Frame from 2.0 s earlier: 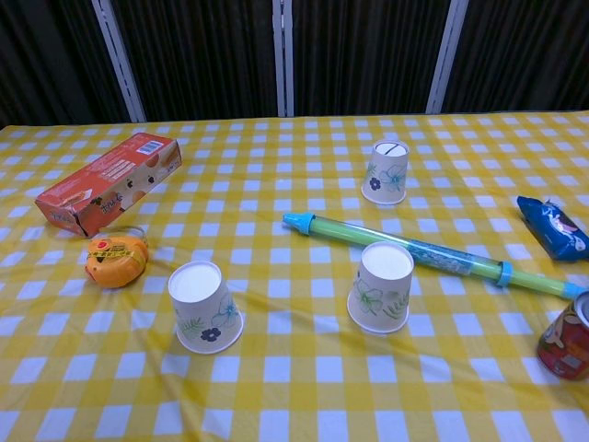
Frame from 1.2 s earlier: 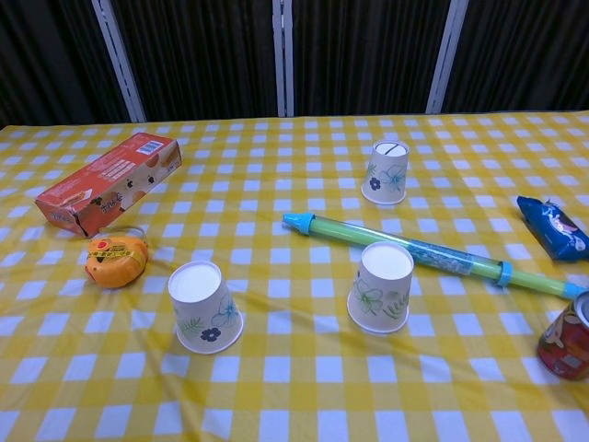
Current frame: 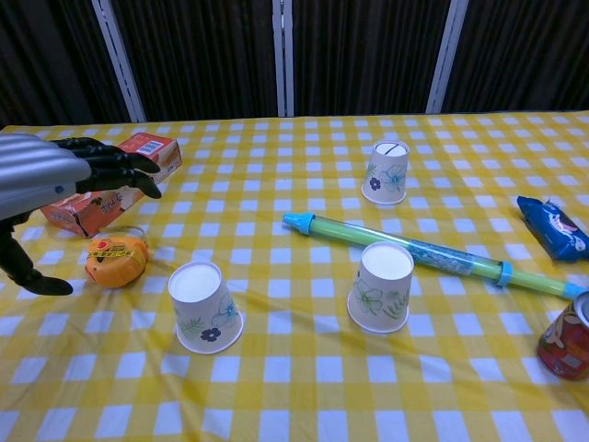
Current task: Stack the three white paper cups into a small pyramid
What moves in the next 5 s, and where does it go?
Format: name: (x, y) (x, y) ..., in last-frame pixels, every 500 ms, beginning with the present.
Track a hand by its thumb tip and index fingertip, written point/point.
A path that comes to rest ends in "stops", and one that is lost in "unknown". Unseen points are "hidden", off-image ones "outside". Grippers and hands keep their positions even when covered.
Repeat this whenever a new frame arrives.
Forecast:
white floral paper cup: (205, 307) (205, 307) (205, 307) (218, 296) (253, 277) (306, 265) (327, 287) stops
white floral paper cup: (381, 287) (381, 287) (381, 287) (381, 287) (381, 287) (381, 287) (387, 287) (394, 287) stops
left robot hand: (70, 289)/(158, 195) (154, 313)/(219, 246) (170, 305)/(215, 263) (196, 289)/(238, 250) (230, 269)/(272, 228) (288, 258)/(324, 218) (317, 284)/(353, 240) (297, 283)/(349, 209) (202, 240)/(259, 137) outside outside

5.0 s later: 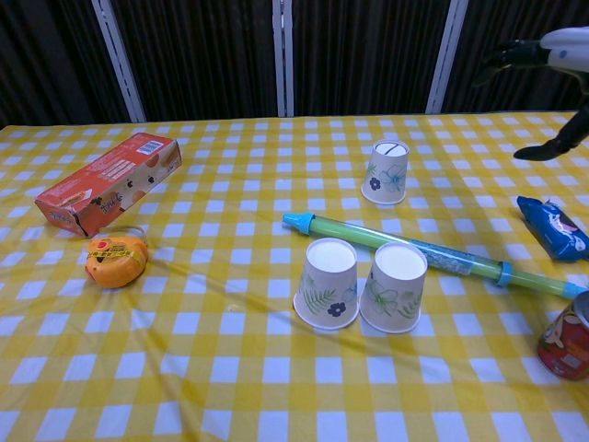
white floral paper cup with black mark: (386, 172) (386, 172) (386, 172) (386, 172) (384, 173) (377, 166) (379, 141) (426, 151) (424, 212) (396, 223) (381, 231)
right robot hand: (516, 155)/(475, 84) (438, 163)/(409, 110) (424, 177)/(401, 132) (399, 167)/(379, 127) (395, 165)/(379, 138) (388, 155)/(373, 132) (396, 131)/(376, 99) (459, 140)/(420, 99) (464, 203)/(412, 158) (431, 215)/(384, 172) (415, 224)/(369, 182)

